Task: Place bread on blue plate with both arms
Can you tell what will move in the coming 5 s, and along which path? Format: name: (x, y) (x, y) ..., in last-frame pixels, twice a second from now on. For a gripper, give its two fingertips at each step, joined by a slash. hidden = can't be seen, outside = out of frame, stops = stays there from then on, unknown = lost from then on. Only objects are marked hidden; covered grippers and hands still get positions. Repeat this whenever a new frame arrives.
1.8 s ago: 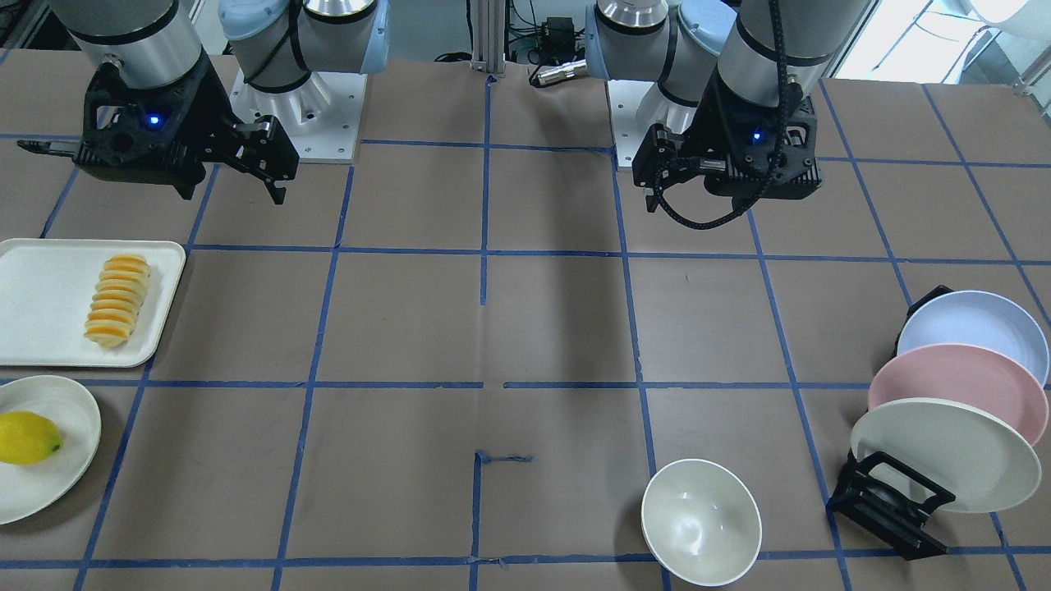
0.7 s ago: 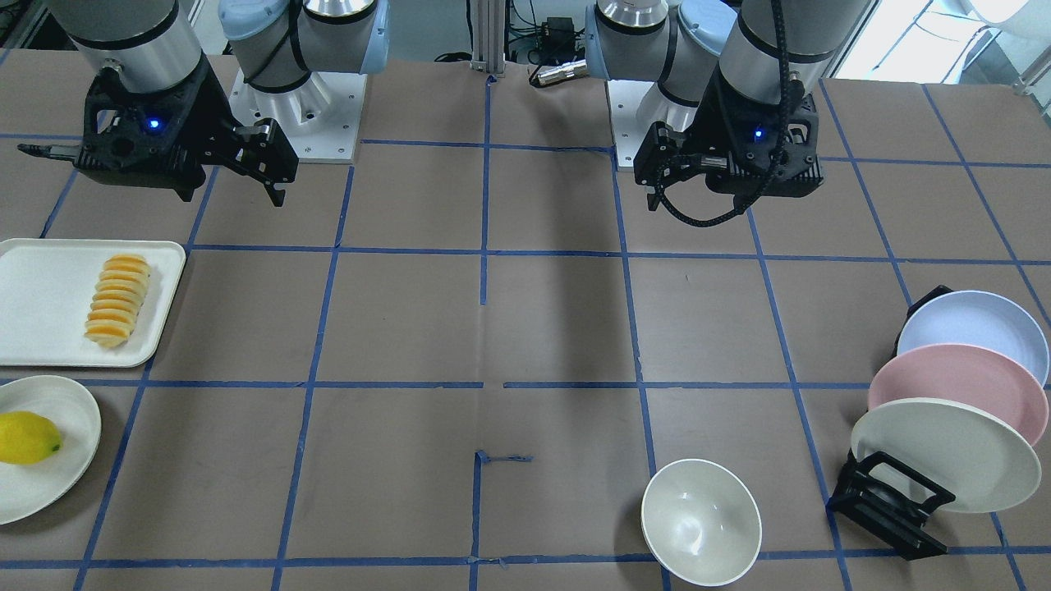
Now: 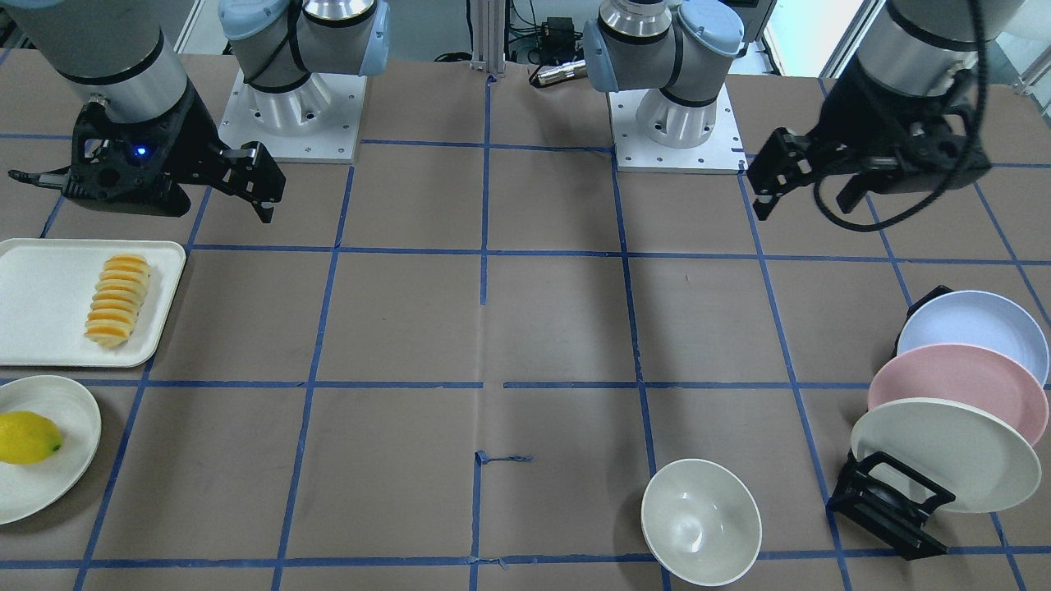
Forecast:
ridged yellow bread loaf: (117, 299) (117, 299) (117, 299) (117, 299) (117, 299) (117, 299) (117, 299) (117, 299) (108, 298) (76, 294) (68, 299)
blue plate: (972, 343) (972, 343) (972, 343) (972, 343) (973, 343) (974, 342) (977, 336) (985, 312) (964, 283) (867, 245) (750, 265)
robot's left gripper: (836, 208)/(760, 214) (972, 195)/(915, 219) outside/(1033, 239) outside/(1041, 293) (1039, 281)/(1018, 321) (1024, 295)/(1009, 323) (1017, 310)/(1017, 310) (1042, 292)/(1042, 292) (1021, 228)/(1021, 228) (927, 197)/(927, 197) (807, 257)/(807, 257)
robot's right gripper: (266, 216)/(185, 210) (178, 249)/(104, 240) (126, 278)/(56, 276) (117, 300)/(54, 299) (131, 305)/(70, 302) (135, 310)/(76, 307) (139, 309)/(80, 306) (146, 307)/(87, 305) (135, 308)/(98, 307) (96, 304)/(83, 303) (26, 300)/(16, 300)

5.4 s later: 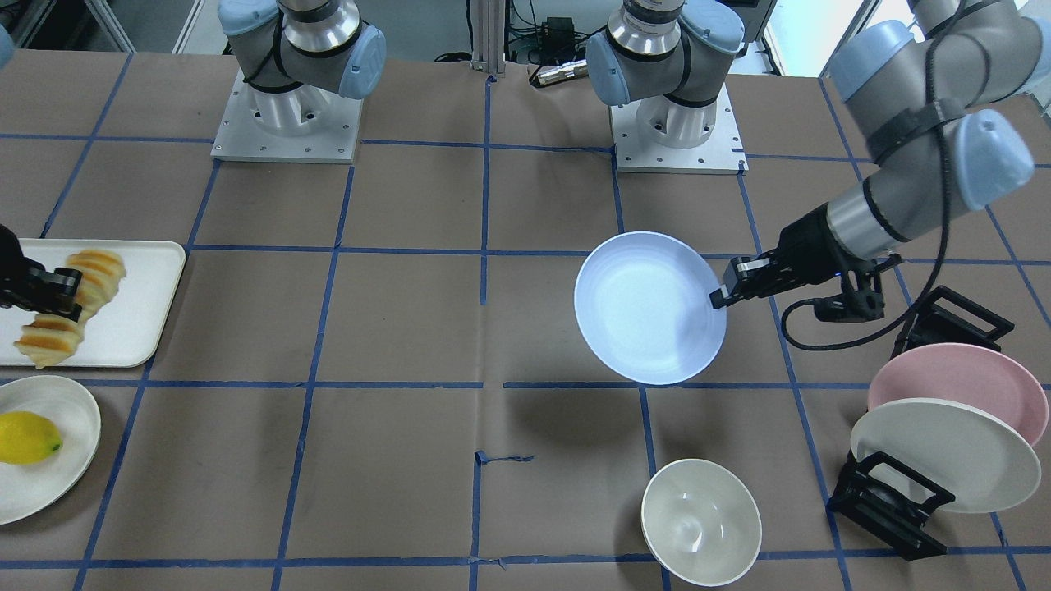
ridged yellow bread loaf: (72, 307) (185, 310) (296, 314) (371, 337) (447, 360) (486, 369) (500, 368) (513, 368) stops
blue plate: (650, 307) (573, 335) (501, 362) (499, 368) (498, 375) stops
robot's left gripper: (712, 303)/(712, 303) (601, 339)/(601, 339) (564, 359)/(564, 359) (564, 374)/(563, 374) (611, 374)/(563, 372) (686, 324)/(618, 321) (721, 242)/(643, 235) (743, 208)/(664, 205) (747, 202)/(667, 200) stops
robot's right gripper: (77, 315)/(68, 314) (206, 324)/(197, 323) (303, 322)/(294, 321) (391, 334)/(383, 334) (458, 351)/(450, 351) (493, 365)/(485, 365) (507, 372)/(499, 372) (521, 368)/(476, 369) (514, 362)/(454, 363) (443, 343)/(373, 341) (345, 285)/(266, 282)

